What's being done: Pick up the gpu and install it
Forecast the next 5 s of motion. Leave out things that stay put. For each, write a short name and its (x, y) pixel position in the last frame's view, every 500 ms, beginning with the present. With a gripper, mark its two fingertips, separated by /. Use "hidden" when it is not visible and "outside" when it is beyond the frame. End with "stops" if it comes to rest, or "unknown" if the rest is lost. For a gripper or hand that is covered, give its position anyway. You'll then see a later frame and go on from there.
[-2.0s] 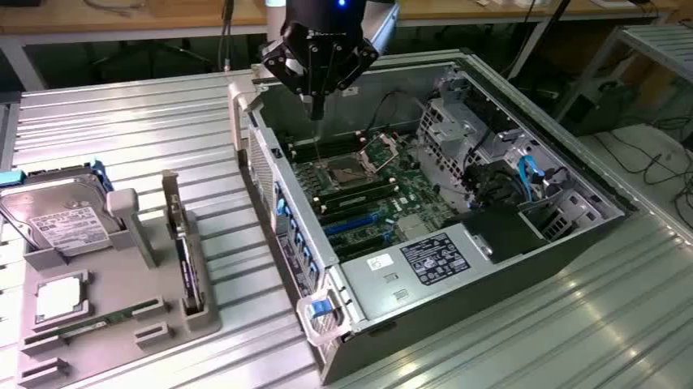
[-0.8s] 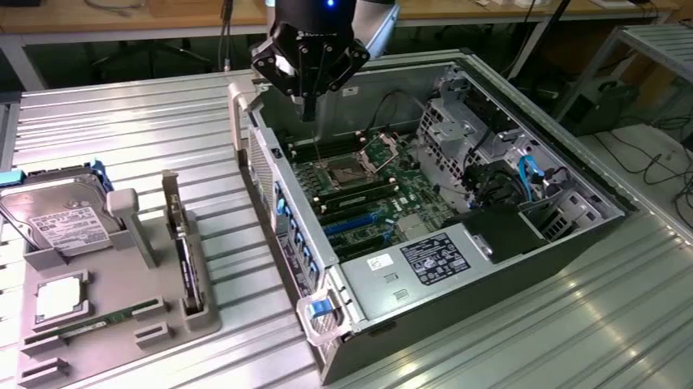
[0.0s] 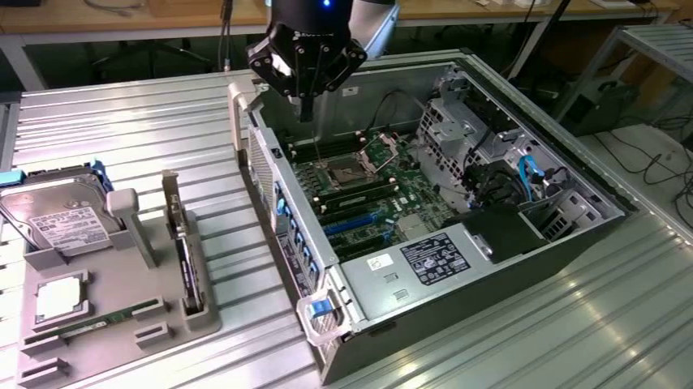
gripper: (304, 117)/(304, 117) (303, 117)/(302, 118) (300, 118)/(300, 118) (299, 118)/(298, 118) (298, 119)/(297, 119) (296, 119)/(296, 119) (295, 119)/(295, 119) (294, 119)/(294, 120) (294, 120)/(293, 120) (291, 121)/(291, 121) (288, 122)/(288, 122)

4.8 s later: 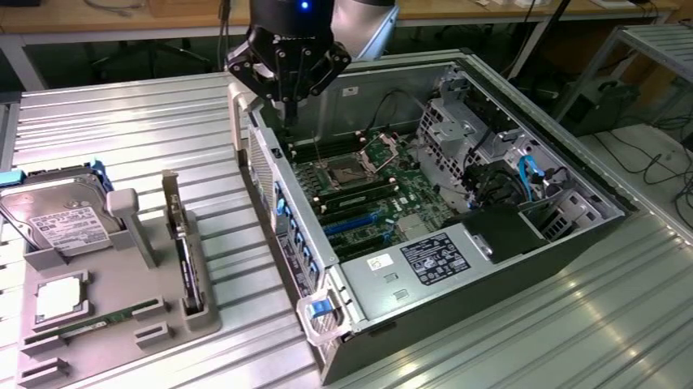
gripper: (289, 122)/(289, 122) (287, 123)/(286, 123) (284, 124)/(284, 125) (282, 126)/(281, 126) (279, 127)/(279, 127) (277, 128)/(276, 128) (275, 129)/(274, 129) (273, 130)/(272, 130) (271, 132)/(270, 132) stops

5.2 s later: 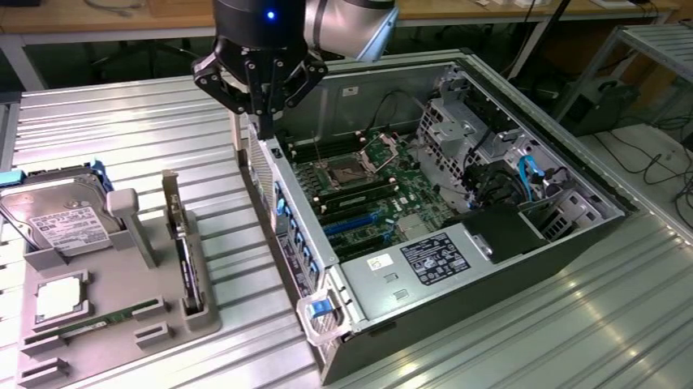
gripper: (266, 135)/(265, 135) (263, 136)/(263, 136) (261, 137)/(260, 137) (259, 138)/(258, 138) (255, 140)/(255, 140) (253, 142)/(253, 142) (251, 145)/(250, 145) (247, 148)/(247, 148) (241, 152)/(240, 152) (234, 155)/(234, 155) (228, 158)/(227, 158)

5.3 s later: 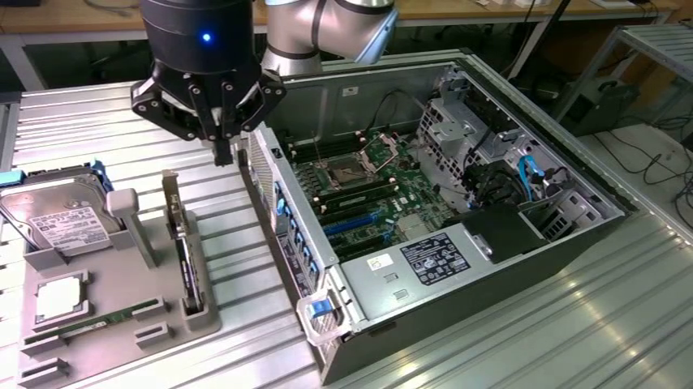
gripper: (224, 160)/(224, 160) (219, 162)/(218, 162) (214, 165)/(213, 165) (209, 167)/(209, 167) (204, 169)/(203, 170) (195, 173)/(194, 173) (188, 176)/(188, 176) (181, 178)/(180, 178) (177, 179)/(176, 179) (173, 180)/(172, 180) (169, 180)/(168, 180)

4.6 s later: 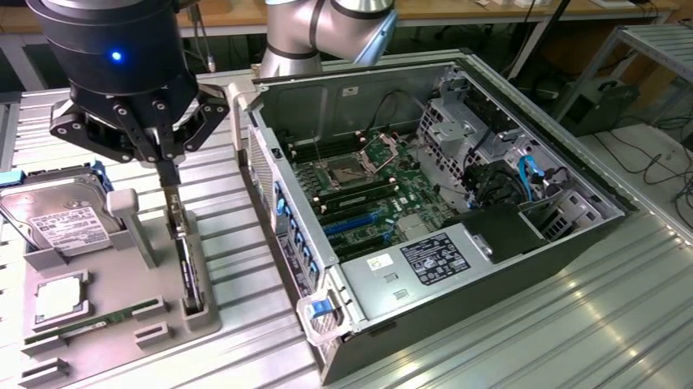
gripper: (172, 180)/(171, 180) (168, 181)/(167, 181) (164, 182)/(163, 182) (159, 183)/(158, 183) (153, 184)/(152, 184) (151, 184)/(151, 185) (151, 184)/(151, 185) (151, 184)/(151, 185) (161, 183)/(141, 187) (175, 178)/(125, 188) (179, 181)/(123, 192)

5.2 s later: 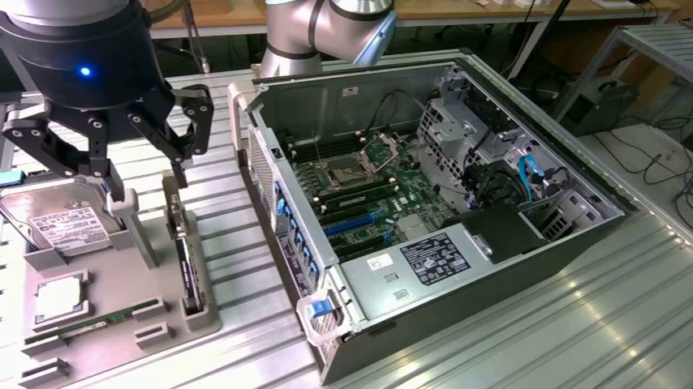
gripper: (180, 184)/(124, 195) (182, 191)/(127, 202) (184, 196)/(130, 208) (186, 203)/(133, 215) (188, 209)/(136, 220) (189, 214)/(138, 226) (190, 219)/(141, 230) (192, 223)/(143, 235) (193, 227)/(145, 238) (196, 230)/(148, 242) (197, 234)/(150, 245)

